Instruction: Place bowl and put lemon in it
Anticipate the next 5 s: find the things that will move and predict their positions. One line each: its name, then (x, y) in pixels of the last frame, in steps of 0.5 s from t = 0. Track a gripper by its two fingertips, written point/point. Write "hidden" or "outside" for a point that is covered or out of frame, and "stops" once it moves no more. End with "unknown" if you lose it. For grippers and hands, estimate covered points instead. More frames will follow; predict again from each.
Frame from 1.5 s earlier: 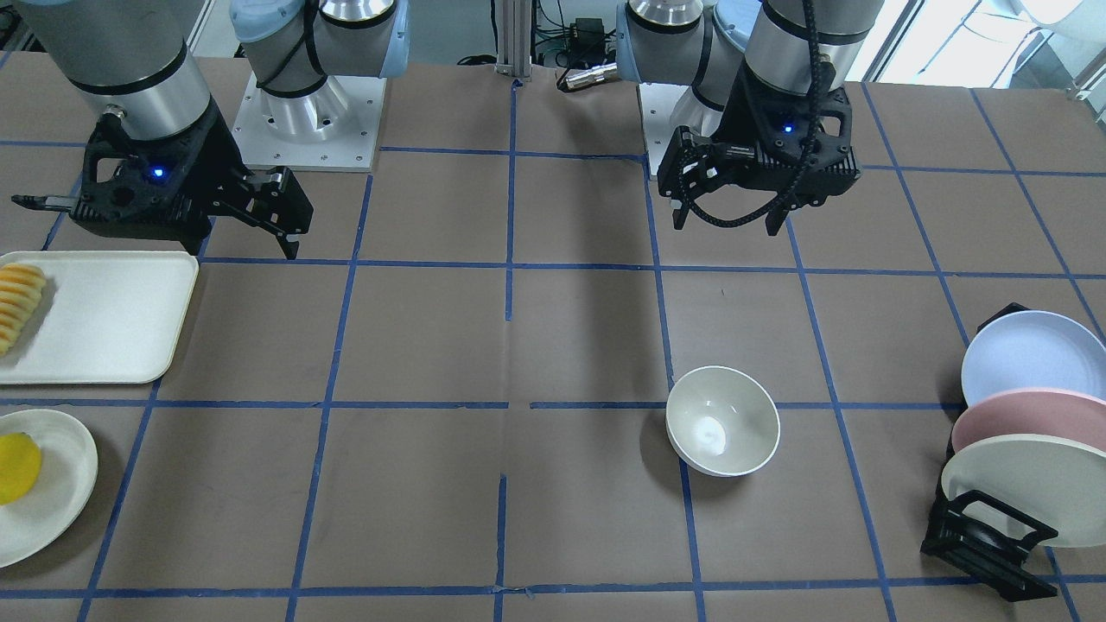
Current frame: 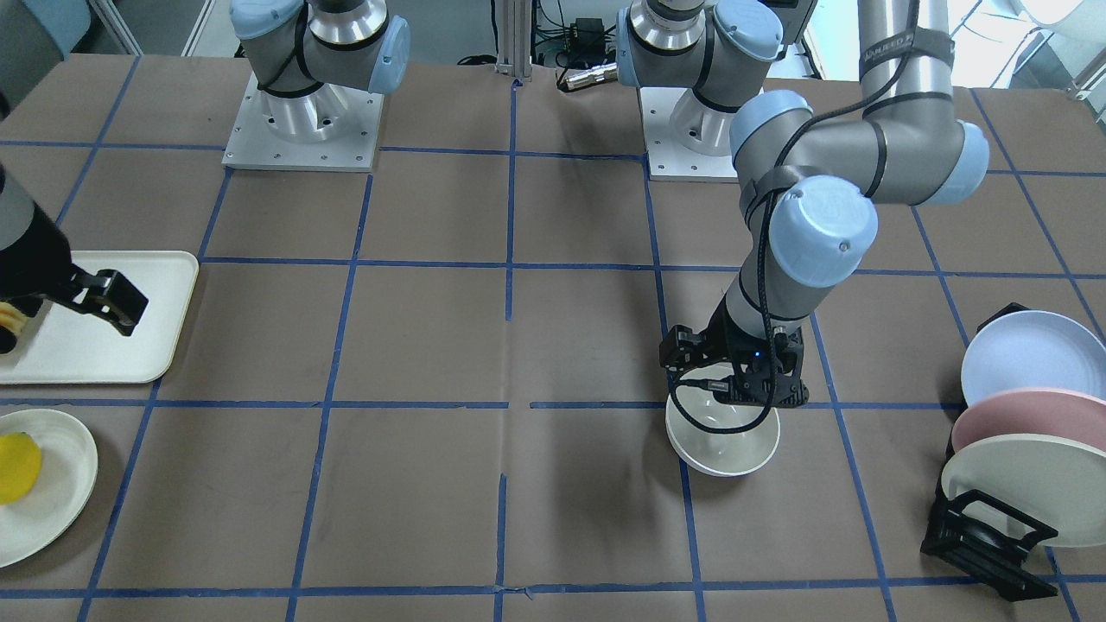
white bowl: (722, 420) (722, 420) (722, 420) (721, 418) (716, 413) (711, 407) (674, 395) (615, 388) (551, 385) (516, 384) (514, 384)
yellow lemon: (14, 468) (14, 468) (14, 468) (14, 468) (14, 468) (14, 468) (5, 466) (9, 446) (19, 419) (89, 396) (226, 380)
robot's left gripper: (746, 377)/(678, 374) (784, 400)/(720, 401) (798, 404)/(739, 404) (767, 409)/(734, 408) (753, 411)/(753, 411) (758, 410)/(758, 410) (717, 396)/(717, 396) (601, 380)/(601, 380) (572, 380)/(572, 380) (564, 379)/(564, 379) (570, 380)/(553, 382)
robot's right gripper: (128, 327)/(39, 310) (33, 383)/outside (18, 425)/outside (31, 454)/outside (42, 466)/outside (40, 468)/outside (23, 458)/outside (9, 427)/outside (46, 399)/outside (151, 377)/(90, 368) (277, 362)/(219, 350)

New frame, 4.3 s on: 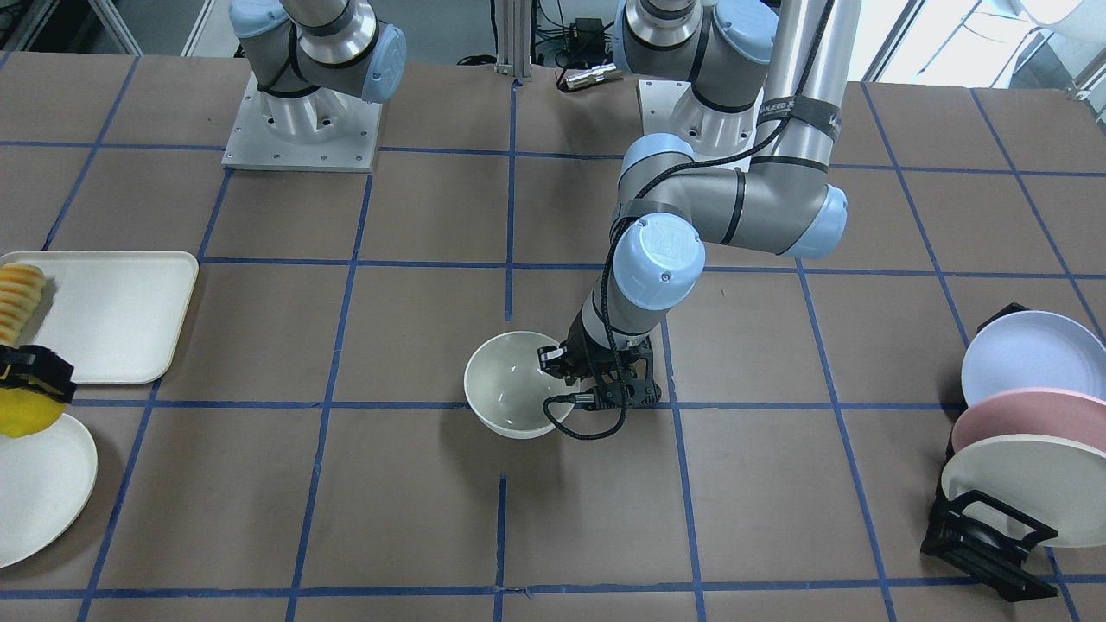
yellow lemon: (24, 404) (161, 388) (298, 371) (388, 366) (435, 373) (483, 380) (507, 388) stops
robot's left gripper: (569, 380)/(569, 380) (561, 379)/(560, 379) (587, 376)/(546, 380) (638, 308)/(568, 314) (671, 214)/(596, 218) (757, 213)/(678, 212) (786, 223)/(705, 221) (779, 228)/(696, 225) (782, 237)/(698, 234) stops
robot's right gripper: (96, 387)/(35, 380) (214, 368)/(154, 358) (346, 356)/(291, 343) (448, 363)/(396, 351) (516, 377)/(466, 369) (525, 377)/(477, 370) (528, 390)/(482, 384) (524, 387)/(479, 381) (527, 384)/(482, 378) (538, 382)/(475, 375) (513, 371)/(445, 362)

